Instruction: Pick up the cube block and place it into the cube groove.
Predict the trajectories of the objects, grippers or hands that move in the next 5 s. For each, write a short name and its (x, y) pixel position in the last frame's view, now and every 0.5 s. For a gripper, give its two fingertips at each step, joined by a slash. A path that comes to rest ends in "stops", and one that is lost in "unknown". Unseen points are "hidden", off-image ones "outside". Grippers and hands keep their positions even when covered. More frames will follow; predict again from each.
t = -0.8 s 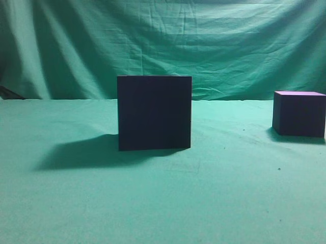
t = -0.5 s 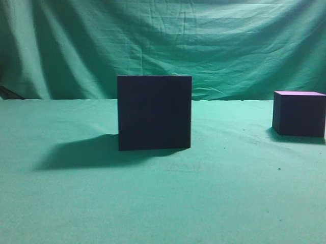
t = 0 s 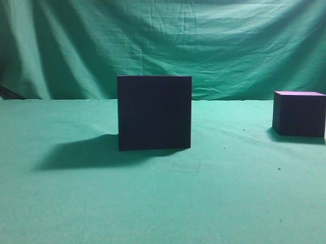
small purple cube: (299, 114) (299, 114) (299, 114) (299, 114) (299, 114) (299, 114) (299, 114) (295, 86) (230, 33) (162, 32) (150, 46)
robot gripper: outside outside outside outside outside (279, 80)/(325, 80) (276, 101)/(324, 101) (274, 80)/(321, 79) (207, 24)/(260, 24) (136, 21)/(193, 30) (123, 34)/(179, 43)

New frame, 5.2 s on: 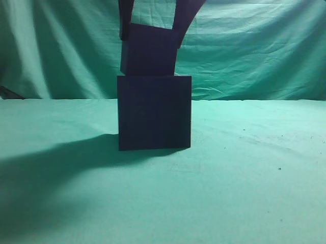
small purple cube: (150, 51) (157, 55) (159, 57) (170, 83) (170, 83) hidden hidden hidden hidden hidden hidden
large dark box with cube groove: (154, 113) (157, 113) (158, 110) (168, 113) stops
robot gripper: (123, 41)/(179, 48) (132, 44)/(187, 49) (134, 48)/(188, 51) (143, 74)/(198, 75) (142, 74)/(198, 75) outside outside outside outside outside outside

